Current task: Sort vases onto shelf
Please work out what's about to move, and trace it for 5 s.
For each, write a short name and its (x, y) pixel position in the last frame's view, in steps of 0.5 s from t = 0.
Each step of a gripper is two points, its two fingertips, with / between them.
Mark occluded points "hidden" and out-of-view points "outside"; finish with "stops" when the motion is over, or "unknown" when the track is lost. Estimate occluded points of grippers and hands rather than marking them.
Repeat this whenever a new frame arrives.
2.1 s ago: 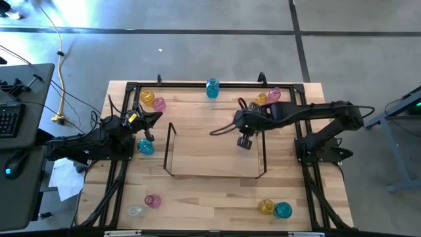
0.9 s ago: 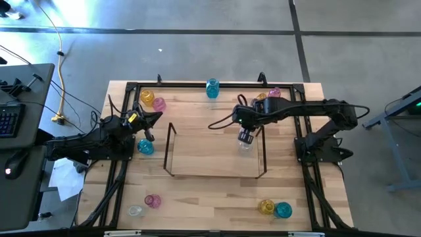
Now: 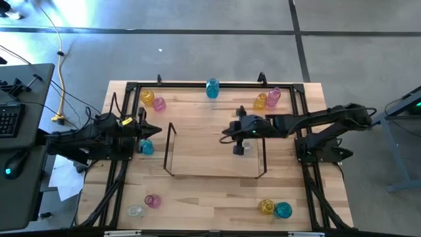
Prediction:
robot's left gripper: (162, 130)/(162, 130) (165, 133)/(165, 133) (150, 149)/(150, 149) (131, 183)/(131, 183) (131, 201)/(131, 204) (131, 212)/(133, 221) (127, 211)/(130, 222) (126, 204)/(129, 215) (127, 201)/(130, 212) (127, 201)/(129, 213) (125, 205)/(127, 214)
robot's right gripper: (222, 133)/(222, 133) (225, 127)/(225, 127) (224, 130)/(224, 130) (225, 135)/(225, 135) (225, 135)/(225, 135) (226, 136)/(226, 136) (226, 136)/(226, 136) (226, 136)/(226, 136) (226, 136)/(226, 136) (226, 138)/(226, 138) (226, 141)/(226, 141)

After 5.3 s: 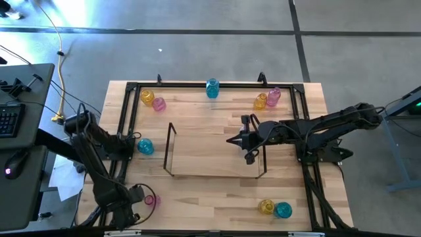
short clear glass vase: (136, 211) (133, 191) (147, 177) (176, 177) (197, 170) (207, 161) (212, 158) stops
robot's left gripper: (123, 202)/(124, 211) (120, 184)/(123, 193) (142, 167)/(143, 177) (172, 171)/(170, 182) (192, 159)/(190, 169) (204, 150)/(203, 159) (207, 152)/(206, 160) (209, 150)/(208, 159) stops
robot's right gripper: (226, 141)/(226, 141) (226, 141)/(226, 141) (229, 142)/(229, 142) (238, 145)/(238, 145) (248, 145)/(248, 145) stops

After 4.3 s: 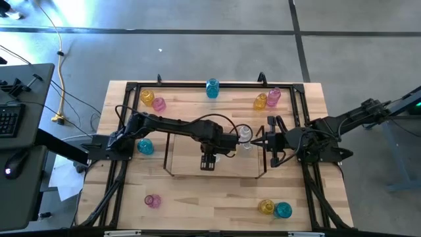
short clear glass vase: (214, 156) (213, 156) (213, 156) (213, 156) (213, 156) (213, 156) (213, 156) (213, 156) (218, 158) (234, 160) (243, 161)
robot's left gripper: (210, 150)/(209, 158) (211, 150)/(209, 160) (212, 149)/(211, 157) (213, 153)/(213, 155) (190, 133)/(190, 135) (177, 127)/(177, 128) stops
robot's right gripper: (250, 143)/(250, 143) (250, 143)/(250, 143) (251, 143)/(251, 143) (245, 148)/(245, 148) (222, 160)/(222, 150) (209, 162)/(211, 150) (208, 159)/(211, 148) (209, 159)/(211, 151) (213, 160)/(214, 155) (231, 165)/(231, 159) (238, 166)/(238, 161)

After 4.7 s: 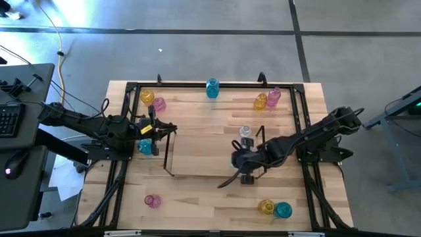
robot's left gripper: (177, 127)/(177, 128) (177, 127)/(177, 128) (177, 127)/(177, 128) (177, 127)/(177, 128) (177, 127)/(177, 128) (177, 127)/(177, 128) (178, 132)/(178, 133) (177, 139)/(177, 140) (177, 139)/(177, 140) (178, 134)/(178, 135) (178, 132)/(178, 133)
robot's right gripper: (235, 165)/(235, 160) (240, 166)/(240, 160) (241, 167)/(242, 158) (241, 165)/(241, 157) (236, 164)/(236, 163) (240, 164)/(240, 163) (246, 165)/(246, 164) (234, 166)/(234, 166) (239, 141)/(239, 141) (248, 150)/(248, 150) (251, 167)/(251, 167)

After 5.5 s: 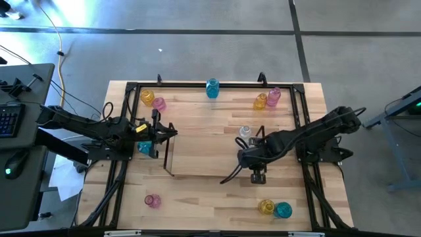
robot's right gripper: (249, 166)/(249, 166) (249, 165)/(249, 165) (249, 162)/(249, 162) (244, 162)/(244, 162) (234, 161)/(234, 161) (236, 134)/(236, 134) (250, 102)/(250, 102) (261, 97)/(266, 94) (259, 100)/(267, 95) stops

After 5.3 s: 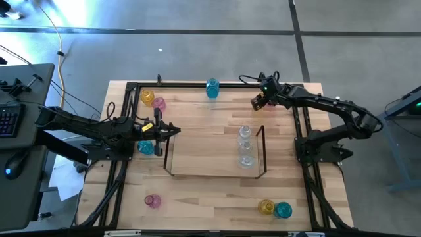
amber glass vase: (260, 102) (260, 102) (260, 102) (260, 102) (260, 102) (260, 102) (257, 99) (243, 102) (229, 129) (226, 145) (225, 148)
robot's left gripper: (181, 129)/(181, 130) (181, 129)/(181, 130) (181, 124)/(181, 124) (181, 116)/(181, 116) stops
robot's right gripper: (257, 99)/(265, 95) (258, 99)/(265, 95) (255, 93)/(262, 89) (260, 95)/(265, 92) (256, 98)/(264, 93) (257, 98)/(261, 95) (258, 96)/(262, 93) (243, 92)/(246, 88) (227, 127)/(229, 122) (223, 144)/(225, 138) (223, 146)/(224, 141)

